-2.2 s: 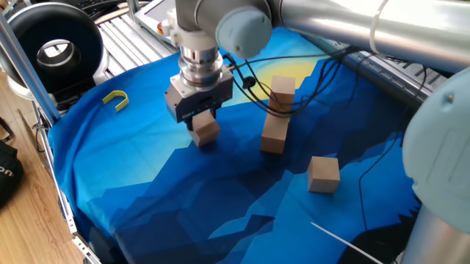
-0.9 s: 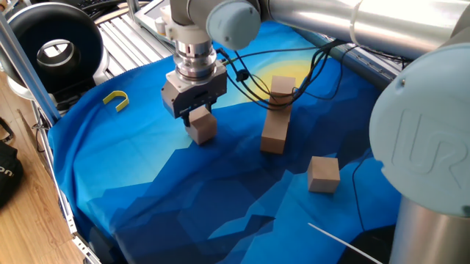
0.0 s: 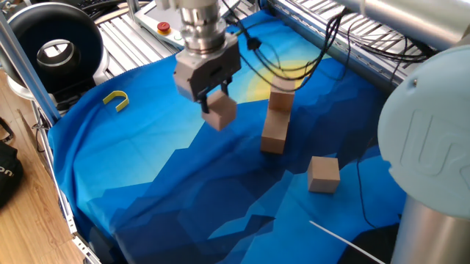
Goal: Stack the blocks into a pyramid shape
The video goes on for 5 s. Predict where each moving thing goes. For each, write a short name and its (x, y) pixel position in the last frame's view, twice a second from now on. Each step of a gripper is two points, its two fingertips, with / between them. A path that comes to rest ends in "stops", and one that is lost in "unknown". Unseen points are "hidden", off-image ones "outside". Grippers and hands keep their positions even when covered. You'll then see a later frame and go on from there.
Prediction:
wooden cube: (219, 111) (236, 109) (251, 105) (261, 104) (270, 102) (272, 106) (272, 110) stops
robot gripper: (206, 113)/(226, 95) (225, 112)/(240, 92) (244, 109)/(253, 88) (254, 108)/(260, 87) (265, 107)/(266, 87) (268, 110)/(268, 89) (267, 114)/(267, 94) stops

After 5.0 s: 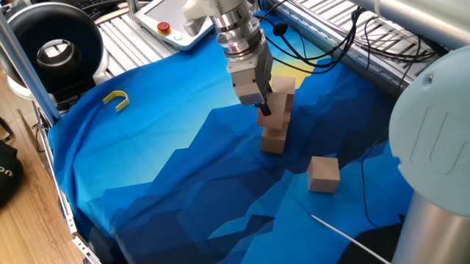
wooden cube: (272, 111) (268, 110) (263, 111) (261, 114) (264, 115) (273, 116) (277, 116) stops
robot gripper: (267, 115)/(268, 94) (263, 114)/(266, 93) (258, 115)/(262, 94) (256, 117)/(261, 97) (259, 119)/(263, 98) (268, 120)/(271, 99) (272, 120)/(275, 98) stops

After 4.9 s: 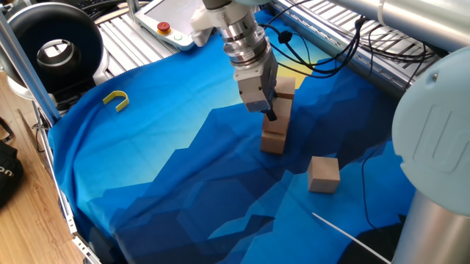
robot gripper: (272, 120)/(274, 99) (272, 120)/(274, 99) (272, 120)/(273, 99) (272, 121)/(273, 100) (271, 121)/(273, 100) (270, 121)/(272, 100) (271, 123)/(271, 101) (268, 124)/(269, 102) (266, 125)/(267, 103) (265, 126)/(266, 104) (262, 128)/(263, 105)

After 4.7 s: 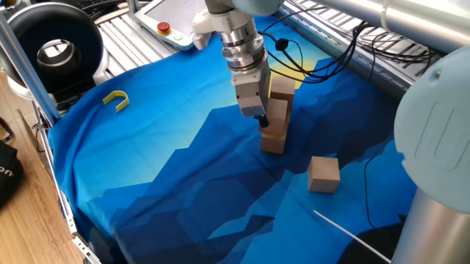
robot gripper: (264, 126)/(265, 104) (261, 129)/(262, 105) (251, 124)/(254, 100) (224, 99)/(234, 78) (212, 89)/(220, 76) (214, 102)/(220, 90) (220, 112)/(225, 100) (236, 116)/(239, 105) (256, 118)/(257, 107) (261, 117)/(262, 106) (260, 116)/(262, 105)

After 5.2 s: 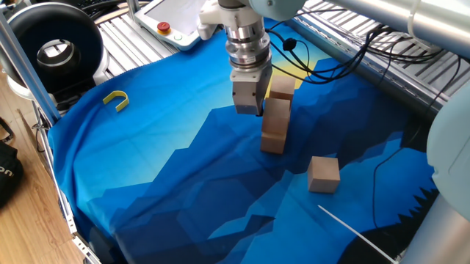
robot gripper: (260, 116)/(262, 105) (260, 116)/(263, 105) (261, 115)/(263, 104) (261, 115)/(264, 104) (262, 115)/(264, 104) (262, 115)/(263, 105) (256, 118)/(258, 107) (259, 127)/(261, 115) (266, 131)/(268, 119) (273, 128)/(274, 117) (276, 126)/(277, 116)

